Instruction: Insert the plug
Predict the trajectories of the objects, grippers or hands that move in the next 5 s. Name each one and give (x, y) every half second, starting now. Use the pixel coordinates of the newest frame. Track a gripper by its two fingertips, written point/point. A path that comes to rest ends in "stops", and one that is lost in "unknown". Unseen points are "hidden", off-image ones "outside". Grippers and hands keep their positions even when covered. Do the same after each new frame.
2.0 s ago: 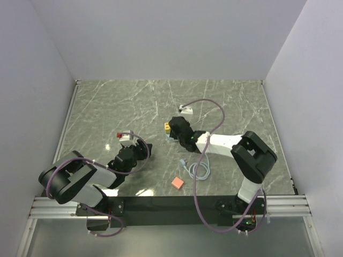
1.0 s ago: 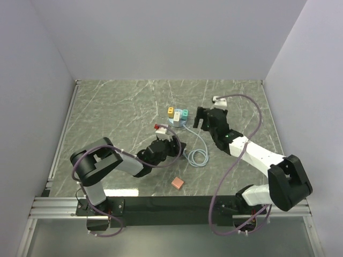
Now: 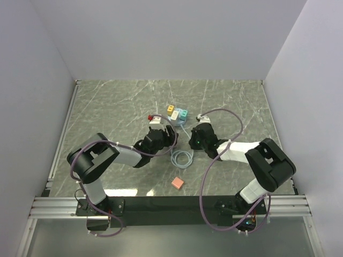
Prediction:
pink cube plug: (177, 183) (177, 183) (177, 183) (177, 183) (177, 183) (177, 183) hidden hidden hidden (175, 171) (175, 168)
round blue power socket with plugs: (177, 118) (174, 118) (172, 119) (174, 119) (172, 122) (171, 127) (171, 129) stops
coiled light blue power cord: (182, 155) (169, 158) (161, 160) (158, 159) (152, 162) (147, 166) (146, 167) stops
robot's left gripper: (167, 134)/(178, 134) (161, 134)/(172, 134) (159, 136)/(170, 135) (168, 133)/(173, 133) (166, 135)/(166, 135) (164, 143)/(164, 143) (152, 144)/(166, 149) (151, 143)/(165, 147) (162, 152)/(170, 160) (167, 162)/(171, 170) (170, 164)/(173, 171)
robot's right gripper: (189, 142)/(190, 142) (171, 146)/(172, 146) (169, 148)/(172, 148) (164, 151)/(173, 148) (177, 153)/(188, 149) (177, 176)/(185, 168) (174, 189)/(182, 179) (174, 187)/(180, 181) (174, 175)/(180, 168) (176, 176)/(181, 167) (173, 178)/(178, 169)

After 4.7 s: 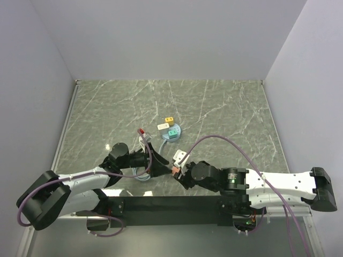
pink cube plug: (175, 171) (174, 166) (172, 160) (171, 154) (169, 143) (172, 146) (172, 147) (172, 146) (172, 146) (175, 142) (180, 127)
robot's left gripper: (168, 163)/(172, 171) (172, 165)/(174, 171) (175, 169)/(175, 171) (171, 151)/(171, 153) (171, 143)/(172, 145) (172, 144)/(173, 146) (172, 145)/(172, 147) (172, 144)/(172, 147) (173, 145)/(173, 148) (172, 142)/(173, 149) (156, 121)/(164, 127)
robot's right gripper: (174, 177)/(179, 168) (171, 178)/(176, 169) (173, 175)/(177, 166) (175, 159)/(189, 145) (174, 149)/(182, 138) (175, 151)/(179, 141) (174, 152)/(177, 144) (173, 151)/(174, 146) (173, 151)/(173, 146) (176, 150)/(177, 145) (180, 129)/(184, 126)

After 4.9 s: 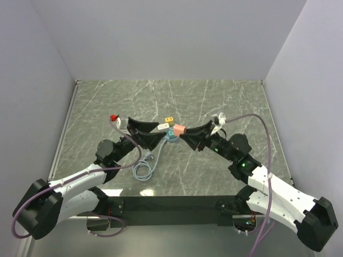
pink cube plug: (180, 130) (182, 119) (184, 117) (180, 119) (178, 123) (176, 130) (183, 132) (194, 125) (196, 133) (197, 142) (199, 150)
round blue power socket with plugs: (171, 131) (171, 131) (171, 131) (171, 131) (171, 131) (169, 132) (169, 134) (191, 152) stops
robot's left gripper: (158, 123)/(165, 132) (148, 118)/(160, 117) (146, 133)/(156, 134) (158, 144)/(166, 146) (160, 144)/(165, 145) (157, 141)/(159, 142) (162, 148)/(162, 148) (179, 161)/(179, 162) (164, 154)/(178, 164) (161, 135)/(176, 143) (170, 133)/(185, 140)
robot's right gripper: (180, 134)/(184, 130) (182, 121)/(187, 119) (183, 116)/(188, 115) (179, 119)/(183, 119) (178, 122)/(182, 121) (176, 132)/(180, 131) (184, 133)/(188, 132) (194, 128)/(199, 126) (202, 136)/(208, 135) (200, 146)/(205, 145) (198, 150)/(204, 149)

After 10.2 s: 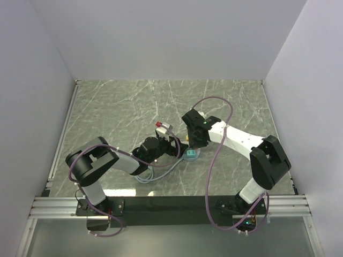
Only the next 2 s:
robot's left gripper: (175, 139)/(188, 145) (172, 139)/(186, 145) (170, 140)/(184, 146) (162, 131)/(178, 137) (125, 109)/(141, 106)
robot's right gripper: (192, 148)/(198, 147) (190, 144)/(196, 143) (185, 136)/(199, 135) (203, 128)/(217, 129) (229, 113)/(243, 119)

